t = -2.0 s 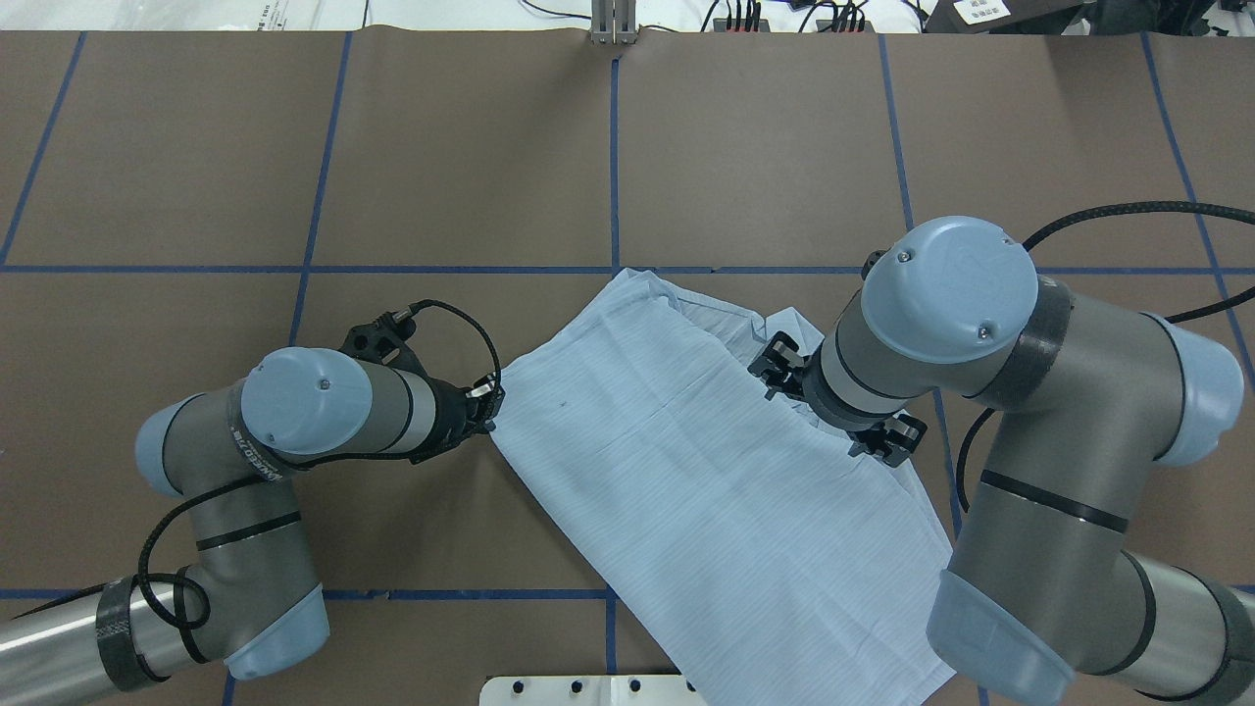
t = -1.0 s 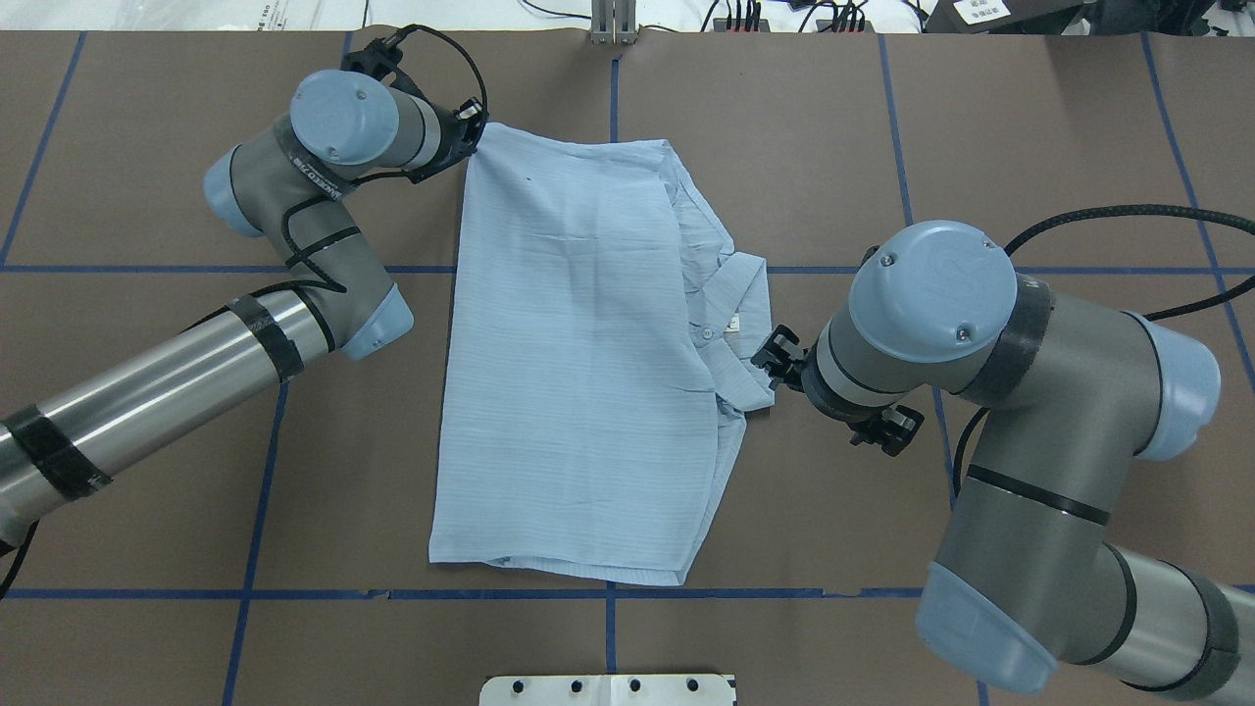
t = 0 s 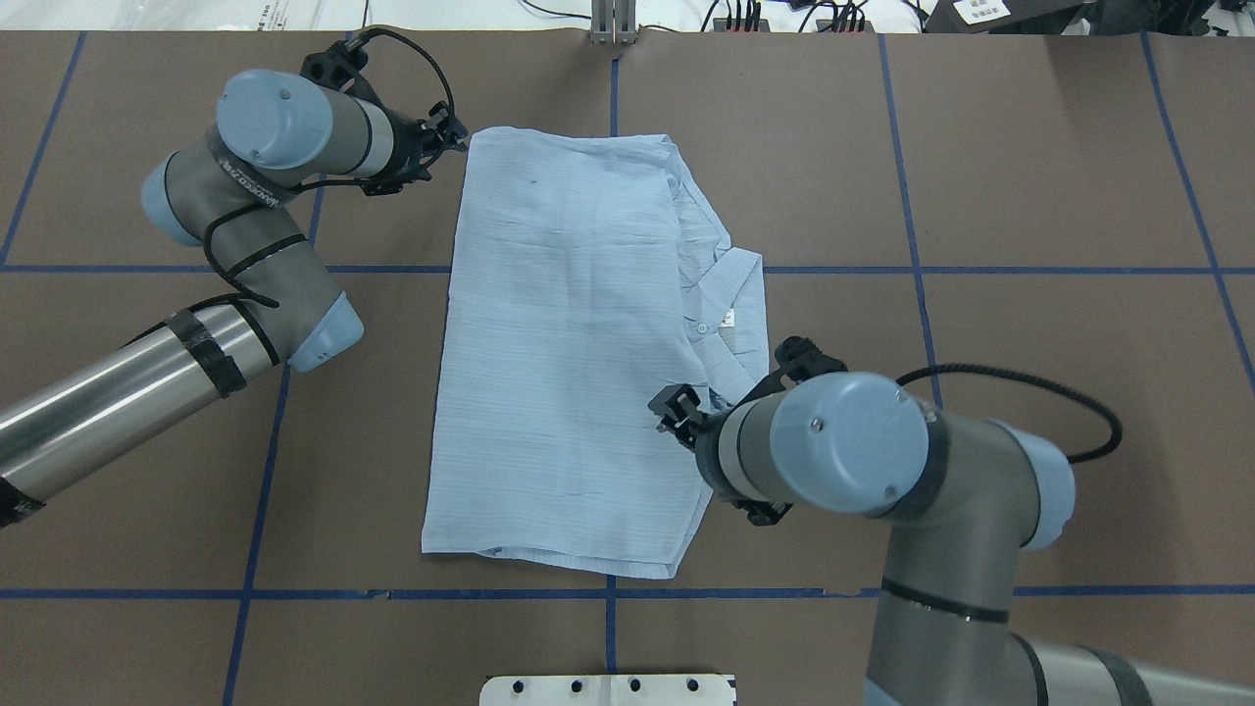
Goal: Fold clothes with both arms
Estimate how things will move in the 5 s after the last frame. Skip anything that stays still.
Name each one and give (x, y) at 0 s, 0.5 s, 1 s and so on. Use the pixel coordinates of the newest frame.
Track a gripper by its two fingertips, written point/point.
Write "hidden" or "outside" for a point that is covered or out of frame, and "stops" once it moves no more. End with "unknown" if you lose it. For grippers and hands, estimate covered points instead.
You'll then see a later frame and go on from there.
robot's left gripper: (430, 172)/(463, 146) (413, 179)/(446, 153) (411, 180)/(443, 153) (410, 180)/(443, 153) (410, 180)/(443, 154) (410, 180)/(443, 154) (402, 186)/(434, 160) (405, 184)/(436, 159) (402, 292)/(430, 263) (430, 471)/(457, 439) (438, 551)/(465, 519)
robot's right gripper: (669, 425)/(726, 486) (637, 481)/(681, 549) (626, 500)/(665, 567) (634, 510)/(672, 578) (638, 523)/(676, 590) (646, 540)/(666, 576) (652, 556)/(652, 556) (652, 552)/(652, 553) (674, 556)/(674, 556) (687, 574)/(688, 575) (691, 581)/(691, 582)

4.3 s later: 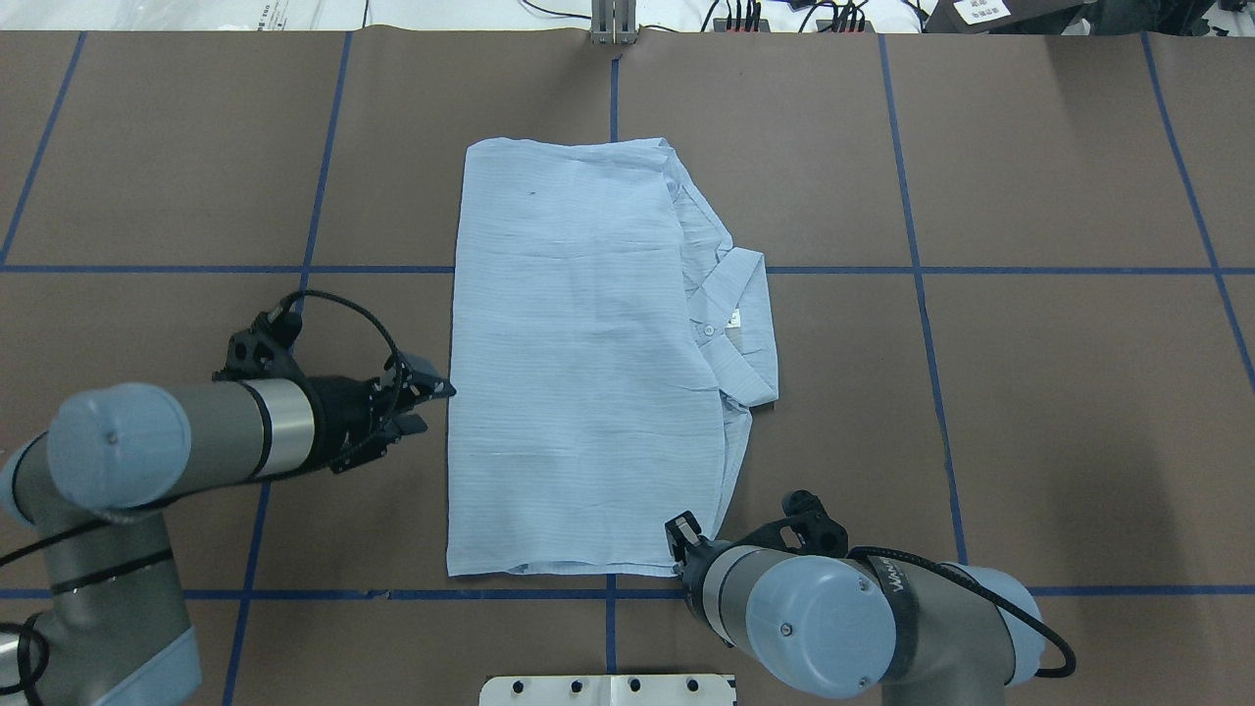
light blue shirt: (596, 363) (600, 370) (602, 375) (602, 375) (602, 375) (602, 375) (603, 375) (608, 383) (612, 385) (613, 360) (615, 327)
robot's left gripper: (425, 420)/(451, 387) (436, 537)/(463, 504) (441, 566)/(468, 536) (448, 584)/(474, 555) (448, 589)/(473, 561) (458, 578)/(463, 572) (469, 574)/(470, 574) (485, 573)/(485, 572) (492, 569)/(492, 568) (497, 465)/(498, 465) (503, 321)/(503, 321)
robot's right gripper: (683, 568)/(684, 568) (691, 580)/(691, 581) (692, 583)/(692, 583) (693, 583)/(693, 583) (693, 583)/(693, 583) (692, 583)/(692, 583) (691, 583)/(691, 583) (704, 591)/(704, 591) (710, 576)/(710, 576) (721, 476)/(721, 476) (715, 349)/(715, 349)

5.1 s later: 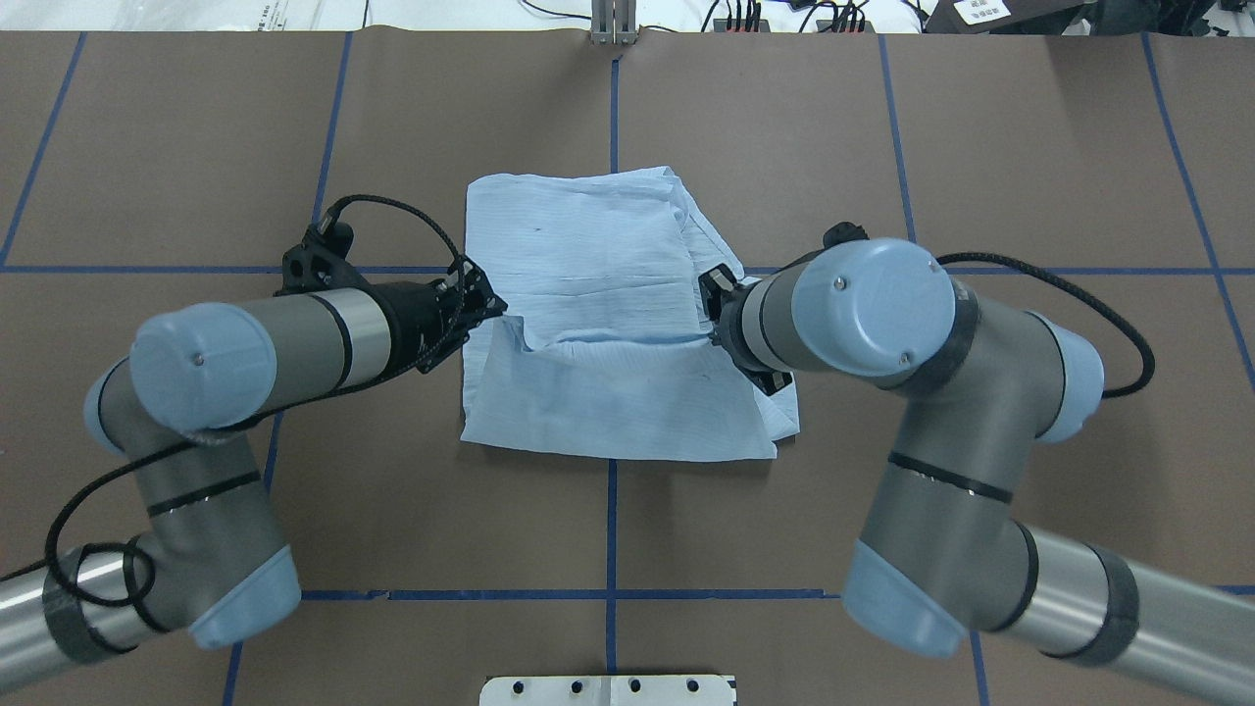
light blue shirt: (616, 324) (612, 303) (609, 283) (606, 265) stops
robot's left gripper: (500, 305)/(500, 305) (473, 181)/(473, 181) (461, 145)/(461, 145) (439, 154)/(448, 145) (368, 171)/(416, 144) (176, 145)/(238, 149) outside/(16, 134) outside outside outside outside
robot's right gripper: (716, 333)/(716, 333) (670, 179)/(670, 179) (658, 127)/(658, 127) (654, 124)/(663, 143) (734, 106)/(776, 156) (947, 109)/(1008, 140) (1140, 136)/(1211, 137) outside outside outside outside

